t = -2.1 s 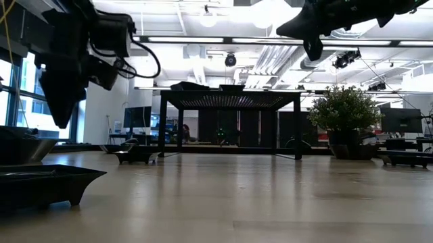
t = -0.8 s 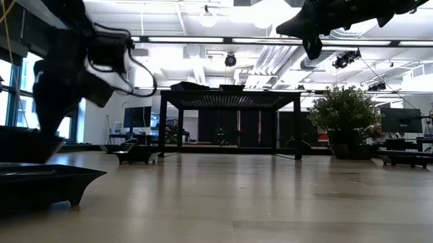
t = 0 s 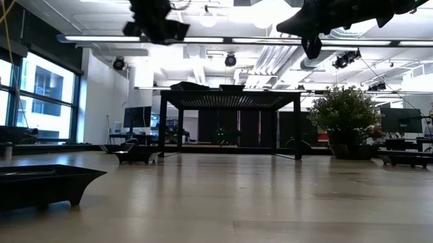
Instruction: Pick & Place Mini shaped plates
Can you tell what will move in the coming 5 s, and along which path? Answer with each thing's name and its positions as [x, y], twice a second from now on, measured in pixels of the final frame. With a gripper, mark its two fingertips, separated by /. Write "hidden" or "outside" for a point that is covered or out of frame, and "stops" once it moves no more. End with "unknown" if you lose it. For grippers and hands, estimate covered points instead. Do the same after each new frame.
black flared dish: [169, 32] [181, 59] [186, 75] [188, 84] stops
robot's left gripper: [163, 39]/[163, 39] [178, 66]/[178, 66] [182, 70]/[182, 70] [182, 79]/[183, 78] [185, 67]/[187, 64] [205, 34]/[205, 34] [159, 23]/[159, 22] [141, 30]/[141, 30] [140, 32]/[140, 32] stops
robot's right gripper: [276, 29]/[276, 29] [276, 28]/[276, 28] [276, 28]/[276, 28] [276, 28]/[276, 29] [278, 29]/[278, 29] [323, 49]/[323, 50] [407, 51]/[407, 52] outside outside outside [323, 33]/[323, 33]

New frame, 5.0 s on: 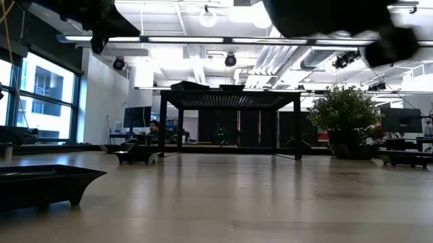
shallow black oval dish: [296, 12] [269, 57] [265, 84] [265, 92] hidden hidden hidden hidden hidden hidden hidden
black footed square dish: [137, 157] [137, 157] [137, 157] [137, 157] [137, 157] [137, 157] [137, 157] [137, 157] [157, 113] [194, 70] [231, 66]
robot's left gripper: [140, 35]/[140, 35] [140, 36]/[140, 36] [140, 36]/[140, 36] [140, 37]/[140, 37] [129, 72]/[129, 72] [125, 92]/[125, 92] [113, 142]/[118, 136] [122, 161]/[128, 156] [152, 114]/[152, 114] [185, 57]/[185, 57] [221, 70]/[221, 70]
robot's right gripper: [323, 33]/[323, 33] [283, 65]/[284, 65] [274, 87]/[274, 87] [275, 89]/[279, 92] [286, 50]/[287, 51] [341, 62]/[341, 63] [310, 67]/[311, 68] [307, 65]/[307, 65] [304, 63]/[305, 63] [299, 60]/[299, 60] [291, 63]/[292, 63]

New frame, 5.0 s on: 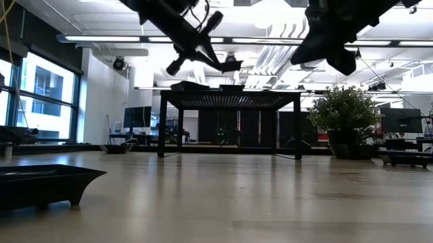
black footed square dish: [231, 66] [231, 73] [232, 79] [233, 87] stops
black footed square dish: [406, 161] [406, 161] [406, 161] [406, 161] [406, 161] [406, 161] [406, 161] [406, 161] [405, 160] [387, 155] [380, 160]
robot's left gripper: [221, 70]/[221, 70] [220, 77]/[221, 76] [219, 78]/[221, 76] [219, 79]/[223, 74] [219, 44]/[219, 44] [186, 26]/[186, 26] [149, 50]/[149, 50] [147, 56]/[147, 56] [144, 59]/[144, 59] stops
robot's right gripper: [291, 63]/[292, 63] [289, 60]/[289, 61] [289, 61]/[289, 61] [289, 61]/[289, 61] [290, 58]/[290, 59] [312, 49]/[313, 50] outside [397, 115]/[400, 117] [413, 166]/[411, 164] [391, 153]/[390, 153] [349, 101]/[349, 101]

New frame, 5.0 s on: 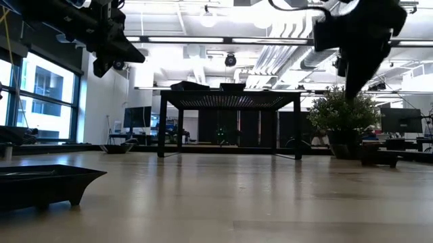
black footed square dish: [380, 160] [380, 160] [380, 160] [379, 160] [377, 132] [331, 88] [236, 65] [231, 77] [231, 83] stops
robot's left gripper: [144, 60]/[144, 60] [144, 60]/[144, 60] [144, 60]/[144, 60] [144, 60]/[144, 60] [144, 60]/[144, 60] [144, 60]/[144, 60] [144, 61]/[144, 61] [144, 61]/[144, 61] [143, 60]/[143, 60] [115, 57]/[115, 57] outside
robot's right gripper: [349, 101]/[349, 101] [365, 131]/[369, 135] [368, 146]/[370, 147] [374, 160]/[375, 162] [375, 152]/[375, 152] [315, 65]/[315, 65] [246, 68]/[246, 68] [239, 81]/[239, 81] [240, 74]/[245, 79] [247, 34]/[248, 34] [249, 23]/[249, 23]

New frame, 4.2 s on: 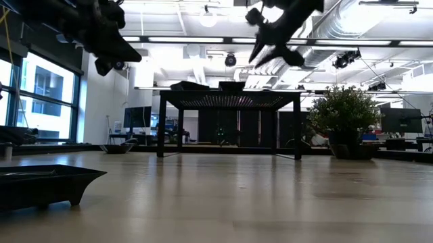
shallow black oval dish: hidden hidden hidden hidden hidden [44, 75] [196, 89] [226, 144] [233, 158] stops
robot's left gripper: [140, 59]/[140, 59] [76, 61]/[76, 61] outside outside outside [48, 60]/[48, 59] [176, 105]/[176, 105] [208, 149]/[208, 149] [195, 146]/[206, 139] [191, 44]/[191, 43] [156, 33]/[156, 33]
robot's right gripper: [249, 62]/[254, 67] [238, 17]/[238, 18] [260, 27]/[260, 27] [268, 19]/[268, 19] [269, 20]/[269, 20] [277, 12]/[277, 12] [298, 13]/[298, 14] [299, 17]/[299, 17] [301, 21]/[301, 21] [298, 60]/[298, 60] [263, 113]/[270, 118]

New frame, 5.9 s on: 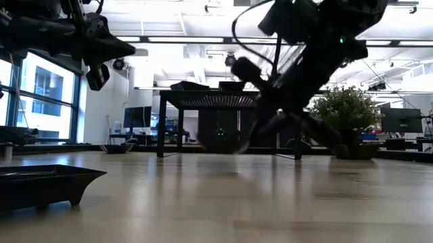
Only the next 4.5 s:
shallow black oval dish: [225, 142] [251, 92] [265, 71] [263, 86] hidden hidden hidden hidden hidden hidden
robot's left gripper: [134, 51]/[134, 51] [135, 52]/[135, 52] [138, 56]/[138, 56] [139, 58]/[139, 58] stops
robot's right gripper: [248, 145]/[248, 145] [255, 50]/[255, 50] [284, 80]/[285, 80] [274, 90]/[275, 91] [303, 74]/[308, 77] [356, 101]/[357, 101] [375, 117]/[375, 117] [368, 135]/[375, 135] [374, 154]/[380, 155] [369, 145]/[369, 145]

